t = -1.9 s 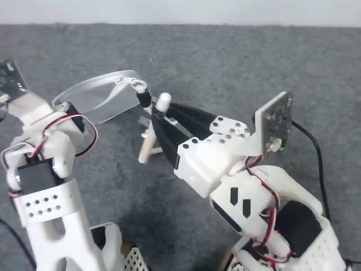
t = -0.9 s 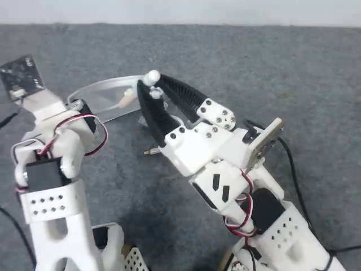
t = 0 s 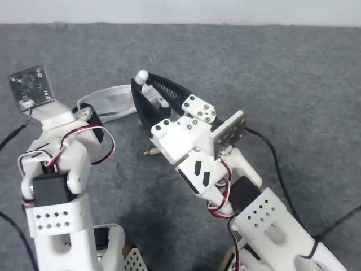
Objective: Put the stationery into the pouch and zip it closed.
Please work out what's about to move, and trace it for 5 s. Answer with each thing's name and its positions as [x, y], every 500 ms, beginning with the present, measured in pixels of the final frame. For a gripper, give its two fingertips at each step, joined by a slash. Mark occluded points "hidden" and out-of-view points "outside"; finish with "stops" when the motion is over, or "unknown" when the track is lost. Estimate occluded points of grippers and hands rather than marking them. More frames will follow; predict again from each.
translucent zipper pouch: [118, 104] [120, 105] [118, 104] [110, 103] [96, 102] [89, 102] [83, 102] stops
pink and white pen: [137, 88] [136, 103] hidden hidden hidden hidden hidden hidden hidden hidden hidden
beige pen: [177, 146] [177, 146] [177, 146] [177, 146] [177, 146] [177, 146] [177, 146] [177, 146] [191, 160] [200, 167] [201, 167]
left gripper: [98, 136]/[103, 133] [98, 137]/[104, 134] [98, 137]/[104, 134] [91, 138]/[97, 134] [79, 139]/[84, 135] [74, 139]/[80, 135] [69, 139]/[74, 136] stops
right gripper: [133, 80]/[148, 74] [136, 97]/[150, 92] [143, 105]/[162, 91] [150, 115]/[169, 101] [162, 119]/[180, 107] [177, 115]/[196, 109] [188, 128]/[208, 124] [190, 134]/[210, 134] stops

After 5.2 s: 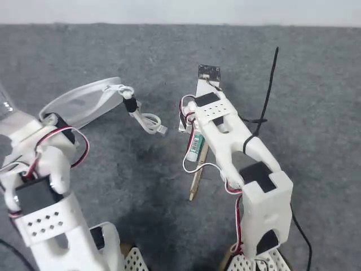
translucent zipper pouch: [83, 103] [83, 103] [86, 103] [89, 103] [92, 103] [94, 104] [97, 104] [99, 105] [101, 105] [111, 105] [120, 107]
green and white glue stick: [196, 142] [193, 142] [194, 145] [194, 148] [194, 151] [199, 152] [190, 147] [178, 140] [165, 133] [163, 120] [155, 105]
left gripper: [69, 141]/[74, 137] [69, 141]/[74, 137] [72, 141]/[77, 137] [74, 141]/[80, 137] [77, 141]/[83, 137] [79, 141]/[85, 137] [81, 141]/[87, 137] [83, 141]/[89, 138] [85, 141]/[90, 138] [94, 141]/[100, 138] [103, 142]/[109, 140]
right gripper: [191, 133]/[208, 134] [190, 129]/[202, 132] [189, 131]/[202, 133] [188, 133]/[202, 135] [187, 135]/[202, 136] [191, 136]/[206, 135] [182, 132]/[198, 130] [172, 127]/[188, 124] [161, 122]/[177, 119] [161, 111]/[181, 107] [152, 100]/[174, 94]

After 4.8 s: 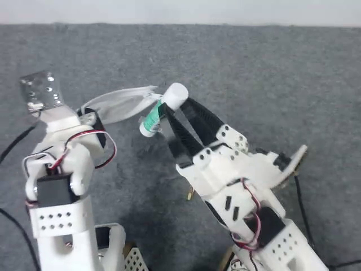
translucent zipper pouch: [118, 106] [124, 108] [124, 109] [124, 110] [124, 111] [120, 110] [117, 109] [115, 108] [108, 109] [102, 110] [102, 110]
pink and white pen: hidden [111, 113] [110, 115] [110, 116] [109, 116] [106, 117] [103, 117] [102, 114] [97, 115] stops
green and white glue stick: [164, 110] [143, 98] [138, 105] [133, 111] [129, 117] hidden hidden [118, 110] [113, 110] [109, 109] [109, 109]
left gripper: [100, 141]/[106, 138] [108, 144]/[113, 142] [108, 144]/[113, 142] [107, 144]/[113, 142] [106, 144]/[112, 142] [103, 144]/[109, 142] [100, 145]/[106, 142] [99, 145]/[104, 142] [90, 145]/[96, 142] [85, 143]/[91, 140] [85, 143]/[90, 140]
right gripper: [162, 104]/[186, 100] [137, 93]/[157, 86] [131, 102]/[149, 94] [126, 112]/[141, 103] [122, 121]/[135, 111] [123, 125]/[135, 113] [130, 127]/[143, 113] [147, 124]/[162, 111] [176, 118]/[191, 111] [190, 128]/[205, 124] [196, 138]/[212, 135]

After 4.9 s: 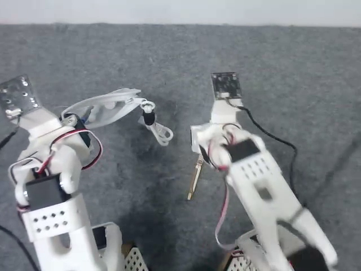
translucent zipper pouch: [102, 110] [102, 110] [102, 110] [102, 110] [102, 110] [102, 110] [102, 110] [106, 110] [111, 110] stops
pink and white pen: [94, 115] [94, 115] [94, 115] [94, 115] [94, 115] [94, 115] [94, 115] [97, 115] [100, 115] stops
beige pen: [199, 165] [199, 165] [199, 165] [197, 166] [190, 167] [191, 167] [196, 171] [187, 158] [178, 145] [171, 132] [165, 119]
left gripper: [85, 143]/[90, 140] [85, 143]/[90, 140] [85, 143]/[90, 140] [85, 143]/[90, 140] [85, 143]/[90, 140] [85, 143]/[90, 140] [85, 143]/[90, 140] [89, 143]/[95, 141] [94, 144]/[99, 142] stops
right gripper: [196, 137]/[212, 133] [196, 143]/[213, 143] [197, 144]/[213, 146] [196, 144]/[208, 145] [190, 142]/[199, 144] [191, 139]/[200, 141] [195, 139]/[205, 140] [187, 125]/[198, 126] [180, 111]/[191, 111] [173, 99]/[186, 99] [169, 90]/[183, 90]

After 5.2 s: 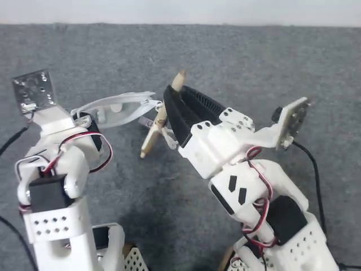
translucent zipper pouch: [113, 110] [113, 110] [114, 110] [114, 111] [114, 112] [114, 111] [111, 111] [81, 113] [58, 115] [54, 115] [54, 115]
green and white glue stick: [116, 110] [116, 110] [116, 110] [116, 110] [117, 111] [116, 111] [112, 111] [87, 112] [68, 111] [64, 110] [64, 110]
beige pen: [163, 114] [148, 89] [139, 98] [129, 107] [125, 115] [124, 113] [121, 111] hidden hidden hidden hidden
left gripper: [96, 145]/[102, 142] [96, 145]/[102, 142] [96, 145]/[102, 142] [96, 145]/[102, 142] [96, 145]/[102, 142] [96, 145]/[102, 142] [93, 145]/[99, 142] [67, 148]/[73, 145] [50, 152]/[55, 148] [47, 153]/[52, 148] [47, 153]/[52, 148]
right gripper: [168, 87]/[182, 87] [149, 66]/[164, 65] [136, 84]/[148, 81] [122, 103]/[132, 97] [121, 116]/[129, 108] [132, 120]/[145, 105] [147, 114]/[164, 101] [155, 114]/[172, 104] [157, 127]/[173, 118] [158, 135]/[172, 125] [158, 137]/[172, 128]

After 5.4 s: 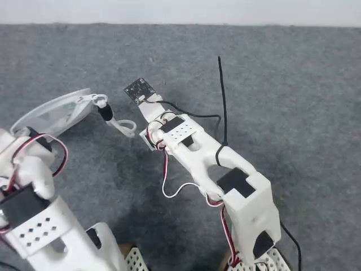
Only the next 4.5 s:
translucent zipper pouch: [54, 115] [54, 115] [54, 115] [54, 115] [54, 115] [54, 115] [58, 113] [75, 112] [108, 115] [112, 116]
green and white glue stick: [64, 110] [64, 110] [64, 110] [64, 110] [64, 110] [64, 110] [67, 112] [81, 116] [115, 117] [117, 117]
small lavender lead case: hidden hidden hidden [187, 157] [185, 158] [180, 151] [179, 143] [187, 138] [193, 135] [188, 135]
left gripper: [47, 153]/[52, 148] [47, 153]/[52, 148] [47, 153]/[52, 148] [47, 153]/[52, 148] [47, 153]/[52, 148] [47, 153]/[52, 148] [51, 151]/[56, 147] [64, 146]/[69, 143] [88, 145]/[93, 142] [90, 146]/[96, 143]
right gripper: [159, 139]/[172, 129] [166, 144]/[178, 136] [176, 161]/[189, 153] [182, 163]/[193, 157] [178, 161]/[190, 156] [173, 150]/[184, 145] [172, 140]/[184, 135] [178, 135]/[192, 129] [182, 133]/[197, 127] [174, 134]/[191, 126]

